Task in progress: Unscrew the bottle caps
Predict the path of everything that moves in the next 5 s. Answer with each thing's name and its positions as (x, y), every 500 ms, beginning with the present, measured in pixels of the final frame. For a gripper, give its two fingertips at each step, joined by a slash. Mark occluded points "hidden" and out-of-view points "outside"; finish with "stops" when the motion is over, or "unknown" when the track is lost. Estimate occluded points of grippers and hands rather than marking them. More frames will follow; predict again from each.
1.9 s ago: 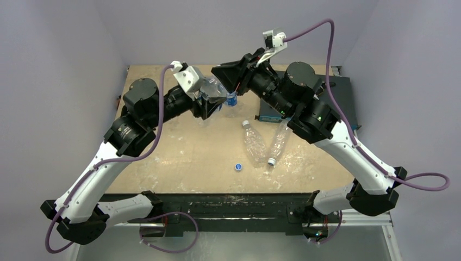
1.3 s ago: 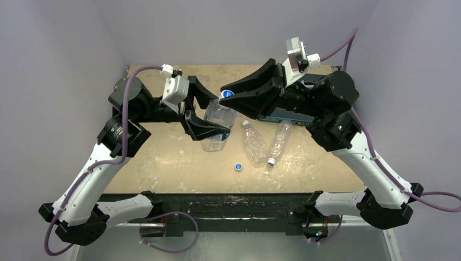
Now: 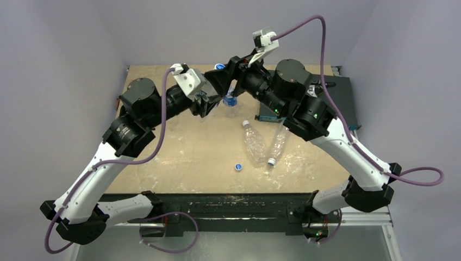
clear bottle with blue label: (210, 94) (211, 94) (211, 94) (214, 101) (218, 122) (217, 132) (214, 138) (210, 142) (211, 140) (212, 136) (213, 133)
blue and white bottle cap: (220, 68) (219, 67) (220, 68) (224, 75) (229, 92) (234, 90) (242, 88) (245, 125) hidden hidden hidden
robot's left gripper: (213, 78)/(224, 94) (212, 77)/(223, 93) (213, 79)/(224, 95) (222, 85)/(230, 103) (232, 110)/(231, 130) (232, 112)/(231, 132) (228, 126)/(226, 146) (222, 130)/(224, 147) (221, 127)/(223, 145) (222, 121)/(225, 139) (223, 119)/(226, 137)
robot's right gripper: (207, 72)/(222, 65) (212, 66)/(225, 62) (215, 69)/(221, 66) (217, 73)/(222, 68) (224, 100)/(223, 91) (226, 98)/(225, 89) (238, 83)/(241, 76) (241, 133)/(245, 131) (225, 156)/(230, 153) (227, 163)/(232, 160) (225, 162)/(236, 157)

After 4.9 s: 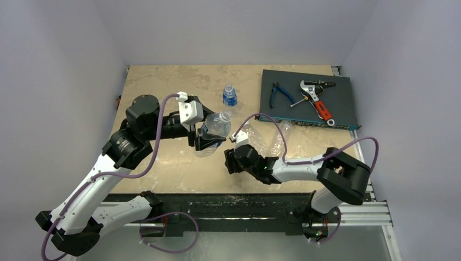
clear bottle with blue label: (213, 133) (212, 133) (212, 135) (212, 136) (212, 138) (213, 139) (215, 136) (216, 130) (221, 111) (212, 115) (212, 114)
robot's left gripper: (223, 119)/(226, 137) (221, 118)/(226, 135) (223, 122)/(226, 140) (224, 125)/(226, 143) (227, 130)/(227, 148) (226, 128)/(228, 146) (225, 121)/(228, 137) (214, 109)/(225, 133) (192, 99)/(211, 119) (196, 102)/(214, 123) (198, 103)/(215, 124)
robot's right gripper: (226, 163)/(236, 158) (227, 134)/(239, 124) (221, 136)/(230, 121) (219, 136)/(226, 124) (216, 128)/(226, 112) (215, 119)/(219, 113) (214, 116)/(219, 110) (212, 108)/(218, 103) (213, 97)/(219, 94) (204, 99)/(210, 96) (206, 98)/(212, 95)

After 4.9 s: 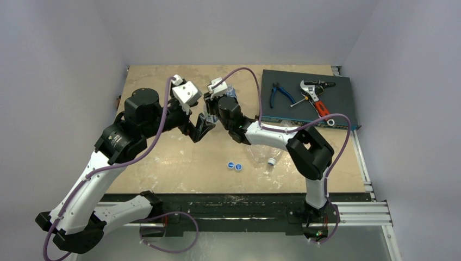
clear unlabelled bottle: (254, 142) (254, 142) (254, 142) (254, 142) (254, 142) (254, 142) (254, 140) (254, 136) (251, 117) (242, 104) (229, 105)
blue and white bottle cap: hidden hidden hidden hidden (246, 123) hidden hidden (245, 114) (244, 93) (237, 75) (229, 76)
robot's left gripper: (198, 103)/(215, 124) (198, 104)/(215, 125) (198, 103)/(215, 125) (198, 101)/(215, 123) (197, 96)/(215, 117) (198, 95)/(216, 117) (199, 96)/(216, 118) (200, 97)/(217, 119) (209, 108)/(221, 132) (222, 120)/(226, 145) (227, 118)/(230, 140)
robot's right gripper: (205, 97)/(211, 95) (208, 100)/(214, 97) (206, 102)/(215, 98) (203, 100)/(220, 92) (228, 107)/(250, 104) (243, 135)/(263, 132) (242, 141)/(261, 138) (244, 139)/(261, 137) (241, 109)/(258, 107) (234, 108)/(244, 97) (221, 115)/(225, 98)

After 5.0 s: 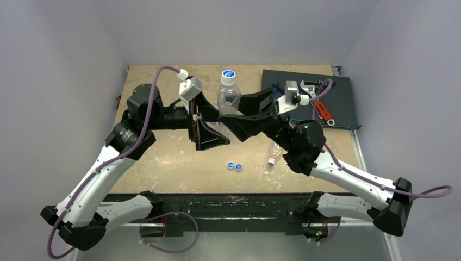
clear unlabelled bottle: (228, 105) (219, 108) (217, 119) (216, 128) (217, 127) (216, 126) (213, 128) (212, 133) (213, 128) (214, 118) (212, 112)
blue and white bottle cap: (228, 76) (220, 79) (221, 92) (223, 101) (227, 100) (226, 98) (223, 101) (224, 105) (225, 107) hidden (220, 89)
robot's left gripper: (227, 118)/(230, 140) (225, 123)/(226, 136) (222, 127)/(223, 140) (219, 134)/(220, 147) (217, 124)/(220, 150) (221, 113)/(226, 139) (223, 117)/(226, 142) (225, 121)/(225, 143) (224, 122)/(226, 144) (216, 106)/(225, 126) (215, 103)/(225, 124)
robot's right gripper: (220, 115)/(224, 98) (211, 118)/(216, 100) (210, 114)/(221, 93) (207, 107)/(220, 85) (212, 104)/(217, 96) (208, 101)/(213, 94) (205, 105)/(209, 97) (204, 108)/(208, 100) (203, 111)/(216, 90) (213, 92)/(230, 81) (210, 91)/(219, 85)

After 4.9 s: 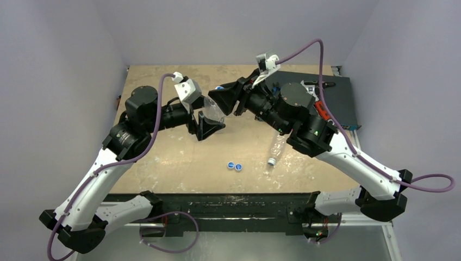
clear unlabelled bottle: (212, 112) (212, 112) (214, 112) (215, 131) (216, 121) (211, 107) (212, 104) (212, 102) (212, 108) (213, 121) (214, 132)
blue and white bottle cap: (220, 89) hidden hidden (229, 107) (223, 103) (218, 86) (218, 83) (218, 80) (220, 87) (224, 100) (227, 110)
robot's left gripper: (215, 103)/(225, 124) (215, 103)/(225, 123) (218, 105)/(227, 126) (229, 122)/(226, 145) (223, 110)/(226, 134) (210, 94)/(222, 115) (209, 93)/(222, 114) (211, 94)/(224, 113) (213, 95)/(225, 114) (225, 109)/(228, 132) (228, 124)/(220, 149)
robot's right gripper: (210, 91)/(220, 86) (210, 87)/(216, 84) (210, 90)/(216, 85) (217, 112)/(217, 102) (216, 94)/(226, 74) (209, 89)/(221, 81) (214, 82)/(219, 79) (213, 81)/(219, 78) (214, 83)/(220, 79) (219, 96)/(222, 89) (226, 118)/(224, 107)

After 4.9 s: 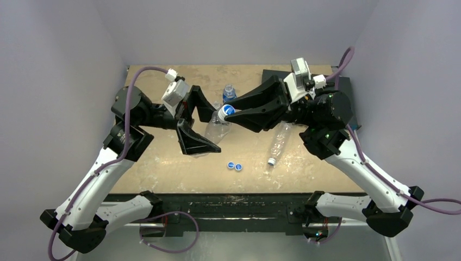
clear unlabelled bottle: (214, 133) (214, 128) (213, 117) (212, 103) (212, 103) (211, 104) (210, 104) (210, 105) (213, 115) (217, 126) (219, 126)
blue and white bottle cap: (227, 111) (225, 106) (222, 94) (220, 80) hidden hidden hidden hidden hidden (233, 107) (231, 110)
robot's left gripper: (228, 123)/(221, 148) (227, 122)/(221, 148) (216, 96)/(226, 118) (213, 93)/(225, 114) (213, 93)/(224, 114) (213, 93)/(224, 115) (212, 94)/(224, 115) (212, 94)/(223, 116) (220, 102)/(226, 125) (229, 117)/(223, 142) (228, 116)/(224, 142)
robot's right gripper: (226, 116)/(224, 105) (222, 112)/(223, 84) (210, 84)/(223, 72) (211, 79)/(219, 74) (208, 79)/(214, 75) (206, 77)/(215, 72) (204, 78)/(214, 72) (205, 77)/(211, 73) (202, 86)/(205, 79) (214, 114)/(210, 102) (210, 93)/(216, 68)

